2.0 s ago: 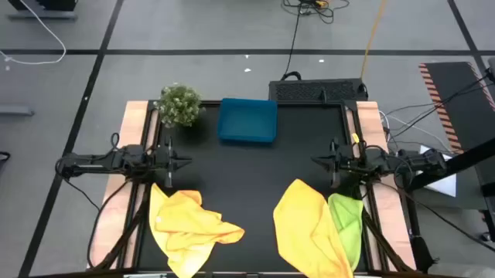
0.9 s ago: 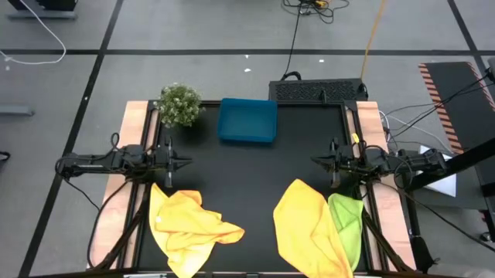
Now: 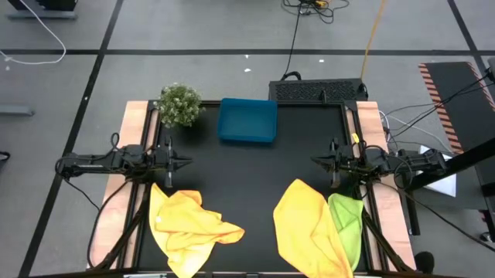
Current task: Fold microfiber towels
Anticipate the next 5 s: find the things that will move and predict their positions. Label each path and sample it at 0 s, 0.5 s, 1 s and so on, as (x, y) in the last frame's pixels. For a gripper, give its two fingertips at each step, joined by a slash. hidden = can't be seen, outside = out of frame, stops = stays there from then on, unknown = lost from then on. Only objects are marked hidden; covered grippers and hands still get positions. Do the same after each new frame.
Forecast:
right gripper: (311, 158)/(311, 160) (311, 158)/(311, 160) (311, 158)/(311, 160) (311, 158)/(311, 160) (311, 158)/(311, 160) (311, 158)/(311, 160) (311, 159)/(311, 160) (312, 159)/(312, 161) (313, 160)/(313, 161) (301, 167)/(301, 169) (297, 170)/(297, 172)

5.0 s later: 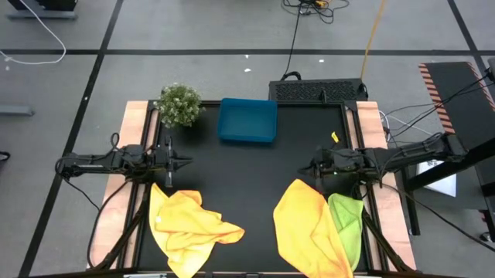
orange microfiber towel: (309, 231) (309, 231) (309, 231) (309, 231) (309, 230) (300, 220) (288, 205) (283, 202) (277, 203) stops
green microfiber towel: (342, 229) (342, 229) (342, 229) (342, 229) (342, 228) (338, 224) (333, 218) (329, 217) stops
left gripper: (193, 159)/(193, 161) (193, 159)/(193, 161) (193, 159)/(193, 161) (194, 159)/(194, 161) (194, 159)/(194, 161) (194, 159)/(194, 161) (192, 156)/(192, 158) (199, 151)/(198, 157) (229, 157)/(227, 171) (253, 170)/(250, 186) (262, 179)/(258, 191)
right gripper: (297, 170)/(297, 172) (298, 171)/(298, 175) (298, 176)/(300, 185) (298, 178)/(300, 186) (298, 179)/(300, 183) (291, 169)/(291, 171) (283, 156)/(283, 158) (276, 159)/(276, 161) (267, 175)/(267, 178) (266, 187)/(266, 189) (265, 186)/(266, 189)

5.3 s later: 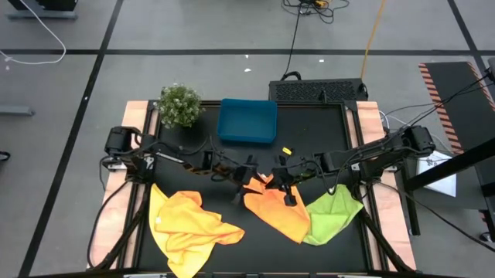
orange microfiber towel: (277, 205) (276, 204) (276, 202) (276, 201) (276, 201) (276, 200) (267, 193) (258, 172) (253, 151) (252, 157) (248, 177)
left gripper: (267, 184)/(263, 194) (262, 178)/(260, 182) (259, 171)/(258, 173) (258, 170)/(258, 171) (258, 171)/(257, 172) (257, 170)/(256, 172) (243, 158)/(243, 159) (223, 145)/(223, 147) (207, 139)/(207, 141) (207, 149)/(207, 150) (202, 151)/(202, 152)
right gripper: (265, 186)/(265, 188) (268, 175)/(270, 186) (275, 174)/(278, 189) (279, 180)/(280, 191) (280, 182)/(280, 189) (280, 184)/(280, 188) (283, 174)/(283, 176) (291, 158)/(291, 160) (299, 148)/(299, 150) (298, 158)/(298, 160) (298, 161)/(298, 163)

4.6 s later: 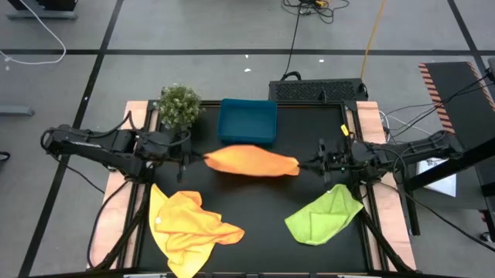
orange microfiber towel: (251, 161) (247, 181) (250, 181) (250, 183) (251, 185) (251, 187) stops
left gripper: (208, 157)/(208, 158) (201, 149)/(201, 151) (207, 152)/(207, 154) (206, 162)/(206, 164) (206, 172)/(206, 174) (206, 181)/(206, 184) (207, 179)/(206, 184) (208, 176)/(207, 183) (209, 174)/(208, 183) (216, 177)/(216, 183) (221, 179)/(221, 183)
right gripper: (297, 164)/(297, 166) (298, 160)/(298, 162) (299, 157)/(299, 158) (299, 166)/(299, 167) (299, 174)/(299, 176) (299, 183)/(299, 185) (296, 182)/(296, 186) (294, 181)/(294, 186) (292, 180)/(292, 187) (286, 182)/(285, 189) (278, 186)/(278, 192)

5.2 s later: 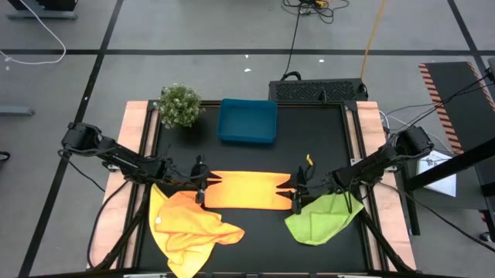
orange microfiber towel: (252, 190) (252, 190) (252, 190) (252, 190) (252, 190) (250, 190) (246, 187) (252, 179) (259, 179) stops
crumpled yellow-orange towel: (188, 229) (188, 229) (188, 229) (188, 229) (188, 229) (188, 229) (188, 229) (188, 229) (187, 228) (182, 224) (177, 220)
left gripper: (223, 178)/(223, 181) (223, 181)/(222, 184) (222, 179)/(221, 182) (221, 174)/(221, 178) (219, 179)/(219, 183) (216, 187)/(215, 191) (215, 194)/(216, 198) (215, 195)/(215, 200) (211, 200)/(209, 208) (208, 197)/(211, 206) (206, 195)/(212, 205)
right gripper: (275, 187)/(275, 193) (273, 179)/(272, 185) (271, 171)/(271, 178) (271, 165)/(271, 173) (277, 173)/(278, 181) (275, 183)/(276, 191) (271, 182)/(273, 187) (277, 171)/(278, 177) (280, 184)/(280, 193) (274, 187)/(274, 195) (268, 189)/(268, 197)

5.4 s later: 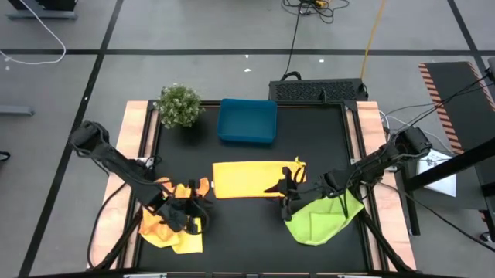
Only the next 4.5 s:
left gripper: (204, 193)/(213, 205) (208, 188)/(211, 196) (212, 185)/(214, 191) (217, 184)/(219, 190) (221, 189)/(224, 195) (222, 192)/(226, 198) (223, 196)/(227, 201) stops
right gripper: (263, 192)/(264, 198) (266, 189)/(266, 196) (268, 188)/(267, 195) (268, 188)/(267, 195) (266, 188)/(265, 195) (251, 193)/(250, 201) (236, 197)/(234, 206) (231, 198)/(230, 207) stops

